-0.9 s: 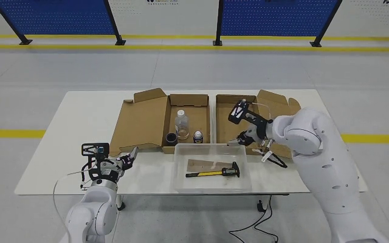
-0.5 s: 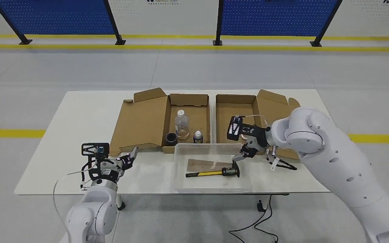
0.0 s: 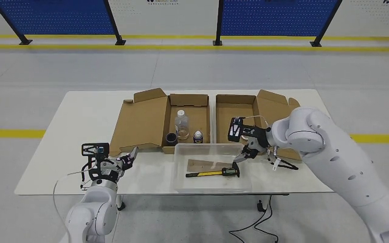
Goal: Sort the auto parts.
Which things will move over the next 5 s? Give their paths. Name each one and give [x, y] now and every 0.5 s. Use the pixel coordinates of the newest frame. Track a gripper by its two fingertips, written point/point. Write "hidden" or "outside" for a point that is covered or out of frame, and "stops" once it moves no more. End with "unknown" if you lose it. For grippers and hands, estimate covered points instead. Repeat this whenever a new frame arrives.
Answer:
black and yellow digital caliper: [219, 173] [219, 173] [219, 173] [219, 173] [219, 172] [218, 172] [218, 172] [217, 173] [211, 168] [202, 160] [195, 150]
robot's right gripper: [233, 152]/[241, 118] [226, 160]/[231, 124] [224, 165]/[226, 141] [224, 167]/[225, 149] [223, 168]/[223, 153] [221, 169]/[222, 155] [220, 169]/[221, 153] [220, 168]/[220, 157] [214, 161]/[214, 154] [203, 153]/[204, 145] [195, 148]/[196, 140]

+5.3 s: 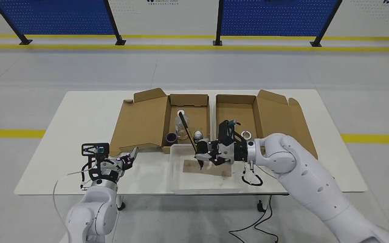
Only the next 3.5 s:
black and yellow digital caliper: [193, 145] [210, 109] [233, 98] [243, 109] [241, 118] [231, 127] stops
robot's right gripper: [193, 144]/[194, 136] [205, 110]/[210, 105] [226, 95]/[232, 93] [241, 102]/[247, 102] [234, 112]/[240, 113] [226, 108]/[246, 109] [244, 109]/[264, 103] [265, 142]/[289, 138]

